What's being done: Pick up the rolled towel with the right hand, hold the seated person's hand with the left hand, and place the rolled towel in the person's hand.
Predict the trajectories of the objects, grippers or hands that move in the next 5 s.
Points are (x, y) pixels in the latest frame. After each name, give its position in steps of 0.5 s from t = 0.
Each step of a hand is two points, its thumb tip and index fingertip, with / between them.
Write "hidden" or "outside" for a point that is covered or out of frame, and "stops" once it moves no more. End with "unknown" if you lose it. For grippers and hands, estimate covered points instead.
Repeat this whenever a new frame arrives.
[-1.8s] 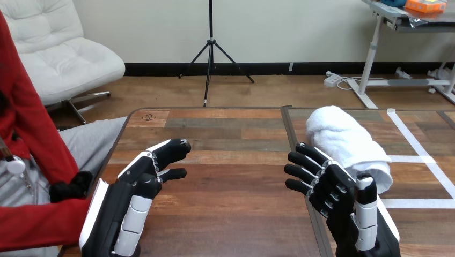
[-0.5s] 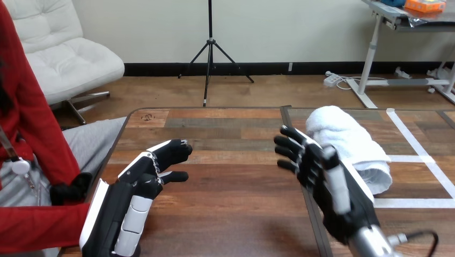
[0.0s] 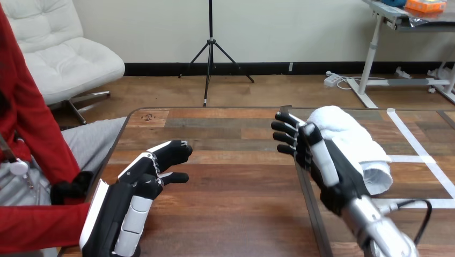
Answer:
left robot hand: (151, 180)/(188, 147) (151, 180)/(188, 147) (151, 180)/(188, 147) (151, 180)/(188, 147) (151, 180)/(188, 147) (151, 178)/(188, 144) (151, 175)/(188, 141) (151, 173)/(188, 138) stops
right robot hand: (308, 127)/(278, 116) (303, 109)/(282, 106) (306, 96)/(294, 98) (314, 83)/(313, 86) (324, 69)/(336, 72) (328, 66)/(351, 64) (330, 67)/(363, 57) (332, 67)/(376, 50) (331, 82)/(375, 58) (330, 100)/(373, 72) (330, 118)/(376, 91)

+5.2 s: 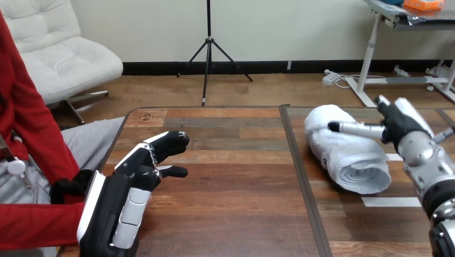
rolled white towel: (348, 149) (348, 149) (348, 149) (346, 151) (344, 153) (341, 154) (339, 155) (336, 157) (335, 157) (332, 157) (324, 156)
left robot hand: (149, 171)/(185, 137) (149, 171)/(185, 136) (146, 170)/(182, 135) (145, 170)/(180, 134) (144, 171)/(177, 133) (142, 171)/(175, 132) (140, 171)/(174, 131) (139, 170)/(172, 129) (139, 171)/(172, 130) (139, 171)/(171, 130) (138, 173)/(167, 132)
right robot hand: (330, 126)/(378, 100) (326, 148)/(370, 121) (323, 163)/(369, 135) (326, 169)/(366, 142) (328, 174)/(363, 148) (329, 177)/(360, 148) (330, 179)/(358, 147) (331, 182)/(355, 147) (329, 182)/(353, 148) (325, 182)/(350, 148) (315, 181)/(342, 149)

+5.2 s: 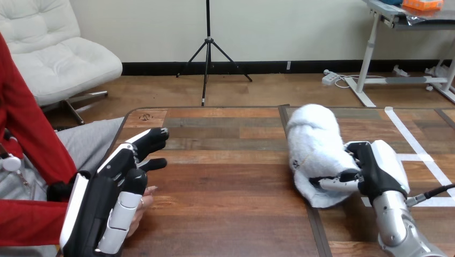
rolled white towel: (321, 155) (316, 134) (314, 107) (318, 87) (322, 90) (326, 91) stops
left robot hand: (138, 173)/(166, 132) (144, 175)/(157, 136) (151, 175)/(149, 138) (153, 177)/(141, 130) (171, 184)/(149, 121) (181, 204)/(154, 131) (172, 204)/(153, 130) (160, 210)/(148, 142) (155, 223)/(147, 158) (153, 236)/(150, 172) (151, 247)/(153, 183)
right robot hand: (311, 181)/(338, 149) (306, 165)/(336, 131) (302, 144)/(338, 107) (305, 131)/(346, 87) (307, 137)/(350, 92) stops
person's hand: (156, 187)/(152, 199) (156, 187)/(152, 199) (156, 187)/(152, 199) (156, 187)/(153, 199) (157, 190)/(152, 201) (170, 191)/(163, 201) (184, 191)/(178, 202) (190, 195)/(184, 206) (193, 199)/(186, 208) (195, 204)/(186, 211) (197, 208)/(187, 214)

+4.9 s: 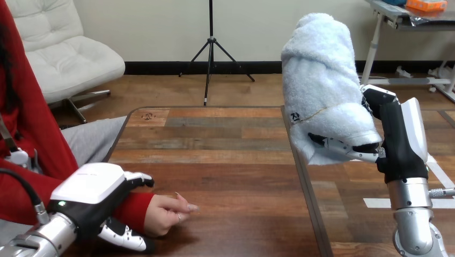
rolled white towel: (326, 90) (327, 89) (327, 89) (328, 87) (329, 85) (330, 83) (332, 80) (336, 77) stops
left robot hand: (151, 247)/(152, 183) (148, 245)/(154, 182) (145, 242)/(156, 180) (142, 238)/(155, 178) (141, 231)/(149, 177) (138, 226)/(146, 181) (137, 225)/(145, 186) (139, 225)/(145, 188) (141, 224)/(144, 188) (144, 224)/(144, 187) (145, 224)/(144, 187)
right robot hand: (310, 136)/(353, 92) (310, 135)/(354, 91) (311, 134)/(354, 90) (311, 133)/(355, 89) (312, 131)/(357, 87) (313, 129)/(358, 85) (314, 127)/(361, 82) (316, 125)/(365, 80) stops
person's hand: (196, 207)/(187, 213) (198, 212)/(189, 217) (199, 218)/(191, 222) (203, 219)/(195, 222) (209, 214)/(200, 217) (212, 214)/(203, 218) (212, 214)/(203, 218) (210, 212)/(203, 216) (213, 214)/(204, 217) (213, 212)/(205, 216) (212, 208)/(205, 213)

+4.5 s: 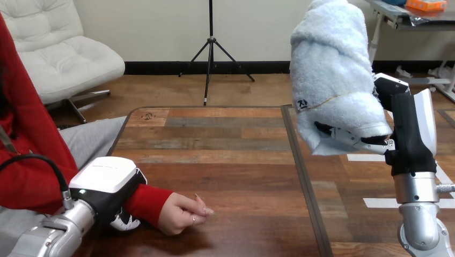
rolled white towel: (336, 77) (336, 77) (336, 77) (334, 78) (332, 79) (327, 81) (312, 92) (301, 105) (296, 111) (292, 115) (289, 119)
left robot hand: (144, 224)/(144, 187) (145, 224)/(144, 187) (145, 224)/(144, 187) (147, 226)/(144, 188) (149, 230)/(144, 189) (150, 231)/(145, 188) (145, 220)/(146, 182) (144, 212)/(145, 173) (144, 208)/(143, 168) (144, 207)/(143, 167) (145, 204)/(144, 165)
right robot hand: (316, 125)/(365, 80) (316, 125)/(365, 80) (316, 125)/(365, 80) (315, 125)/(363, 81) (313, 126)/(361, 82) (308, 129)/(356, 84) (295, 139)/(339, 92) (286, 149)/(328, 104) (282, 153)/(322, 110) (278, 156)/(318, 114) (276, 160)/(314, 117)
person's hand: (213, 212)/(205, 216) (212, 208)/(205, 213) (212, 203)/(205, 209) (212, 202)/(205, 208) (213, 203)/(206, 209) (215, 202)/(207, 208) (217, 194)/(212, 202) (215, 181)/(214, 189) (215, 175)/(218, 184) (214, 173)/(223, 187) (213, 164)/(230, 189)

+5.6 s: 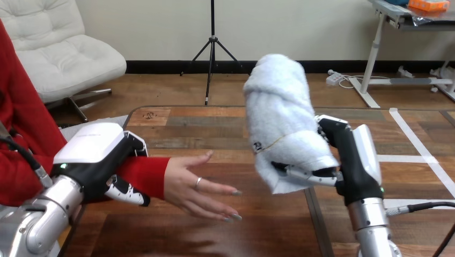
rolled white towel: (285, 124) (277, 127) (271, 130) (265, 133) (258, 132) (251, 126) (245, 122) (243, 127) stops
left robot hand: (147, 202)/(146, 163) (152, 194)/(150, 154) (158, 186)/(154, 147) (164, 180)/(158, 141) (167, 173)/(160, 133) (168, 164)/(161, 124) (170, 157)/(162, 117) (170, 157)/(162, 117) (170, 157)/(164, 117) stops
right robot hand: (273, 165)/(309, 121) (265, 167)/(301, 124) (260, 170)/(296, 126) (254, 175)/(289, 130) (248, 176)/(283, 129) (242, 174)/(278, 125) (237, 173)/(274, 122) (234, 178)/(270, 126) stops
person's hand: (211, 153)/(240, 192) (213, 144)/(244, 180) (216, 137)/(249, 171) (220, 133)/(254, 167) (220, 126)/(253, 160) (218, 118)/(247, 149) (215, 112)/(242, 140) (213, 113)/(241, 141) (213, 113)/(244, 139) (213, 112)/(245, 134) (213, 111)/(247, 131)

